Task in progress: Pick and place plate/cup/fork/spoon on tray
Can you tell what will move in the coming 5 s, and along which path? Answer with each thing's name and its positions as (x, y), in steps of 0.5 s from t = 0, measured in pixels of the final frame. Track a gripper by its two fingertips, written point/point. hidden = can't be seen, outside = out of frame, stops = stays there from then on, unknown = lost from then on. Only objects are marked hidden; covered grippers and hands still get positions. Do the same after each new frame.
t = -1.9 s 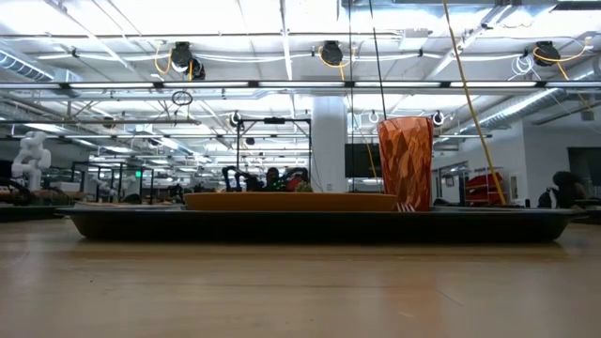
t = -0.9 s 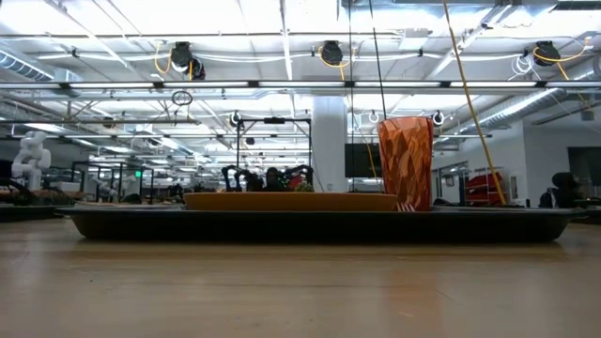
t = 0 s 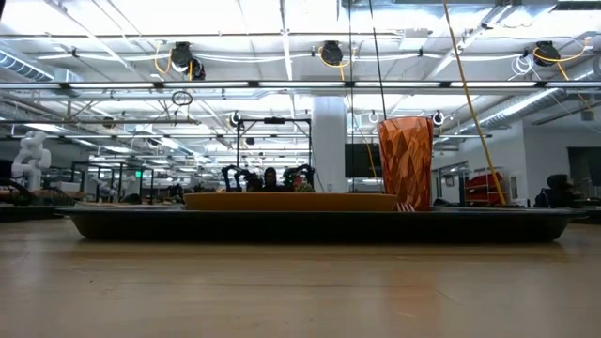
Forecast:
spoon with orange handle: hidden hidden hidden hidden hidden (349, 16) (348, 29) (357, 21) (389, 29) (418, 43) (462, 68)
robot's left gripper: outside outside outside outside outside (273, 0)/(273, 0) (273, 16)/(273, 16) (277, 11)/(277, 11) (273, 20)/(283, 4) outside outside
robot's right gripper: outside outside outside outside (318, 3)/(328, 13) (307, 16)/(319, 27) (308, 22)/(322, 32) (325, 61)/(331, 65) (337, 65)/(340, 67) (398, 84)/(401, 85) (438, 102)/(441, 102)

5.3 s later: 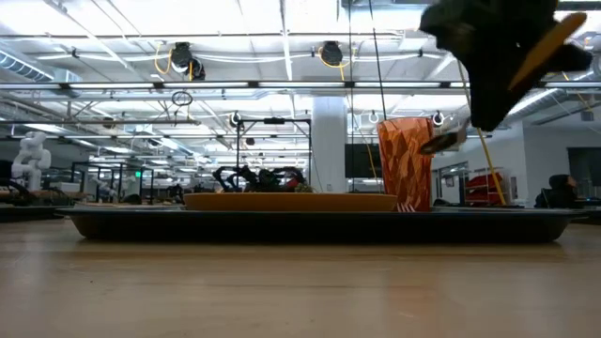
spoon with orange handle: (505, 86) (488, 153) (476, 163) (482, 175) (464, 206) (460, 212) stops
robot's right gripper: (466, 126)/(469, 127) (452, 182)/(456, 183) (443, 186)/(448, 186) (448, 203)/(456, 203) (449, 202)/(462, 204) (448, 148)/(459, 152) (503, 152)/(516, 155) (474, 187)/(474, 187) (467, 214)/(467, 214) (463, 210)/(463, 210) (452, 204)/(452, 204)

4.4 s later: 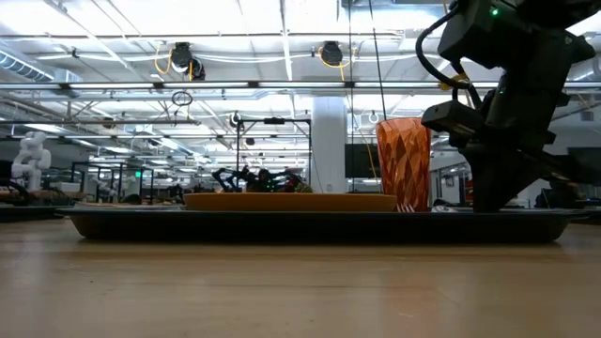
robot's left gripper: outside outside outside outside outside (191, 1)/(191, 1) (201, 29)/(201, 27) (163, 113)/(162, 113) (133, 108)/(133, 108) (130, 102)/(130, 102) (136, 88)/(136, 88)
robot's right gripper: (466, 214)/(466, 214) (449, 203)/(449, 203) (465, 213)/(465, 213) (453, 201)/(453, 201) (431, 70)/(431, 70) (439, 7)/(439, 7) (463, 37)/(463, 37) (481, 81)/(481, 81) (487, 72)/(487, 72) (473, 74)/(473, 74) (472, 41)/(472, 41)

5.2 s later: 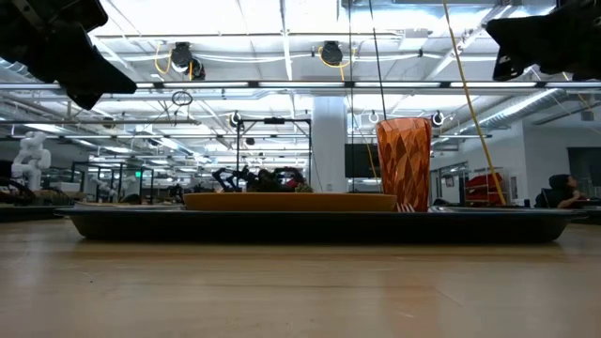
robot's left gripper: (137, 86)/(137, 86) (139, 82)/(139, 82) (139, 83)/(138, 83) (135, 73)/(135, 72) (123, 79)/(123, 79) (122, 92)/(122, 92) (129, 79)/(129, 79) (135, 80)/(135, 80) (140, 87)/(140, 87) stops
robot's right gripper: (477, 41)/(477, 41) (474, 66)/(474, 66) (471, 85)/(471, 85) (464, 99)/(464, 99) stops

